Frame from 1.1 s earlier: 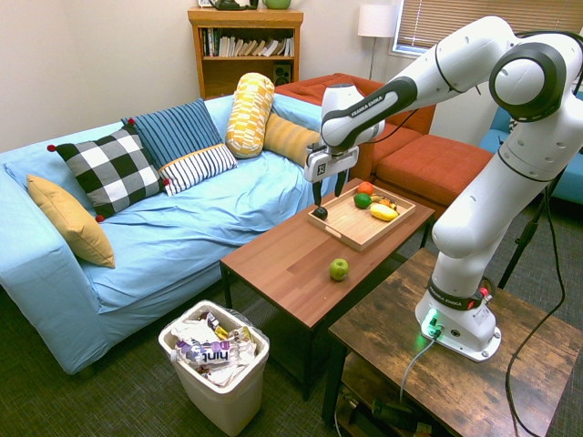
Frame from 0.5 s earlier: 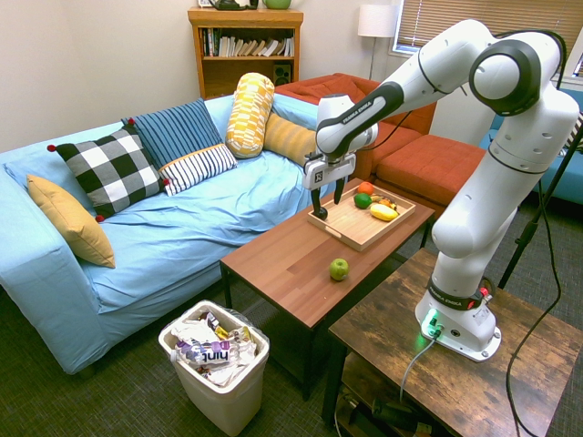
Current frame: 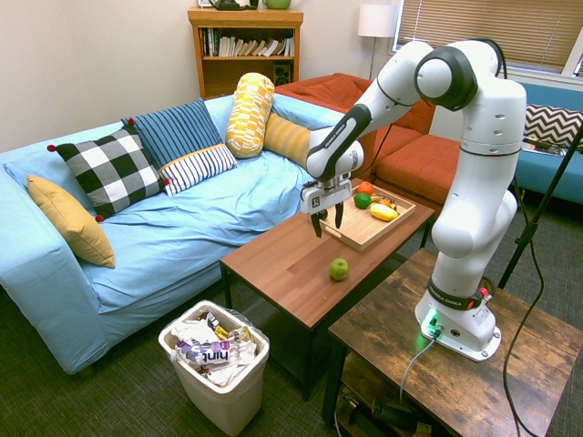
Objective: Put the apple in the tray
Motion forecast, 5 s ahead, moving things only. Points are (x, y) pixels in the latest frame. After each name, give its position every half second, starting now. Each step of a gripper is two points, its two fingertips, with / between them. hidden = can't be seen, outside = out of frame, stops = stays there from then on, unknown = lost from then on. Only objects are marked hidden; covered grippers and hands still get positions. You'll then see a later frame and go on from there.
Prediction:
green apple: (339, 269) (339, 269) (339, 269) (340, 269) (342, 243) (344, 215) (348, 206) (351, 205) (351, 212) stops
robot gripper: (320, 237)/(338, 228) (330, 264)/(347, 253) (332, 274)/(350, 263) (332, 275)/(348, 266) (334, 248)/(350, 241) (337, 220)/(352, 213) (341, 210)/(356, 204) (344, 208)/(359, 203) (344, 215)/(361, 209) (344, 209)/(361, 203) (344, 205)/(362, 199)

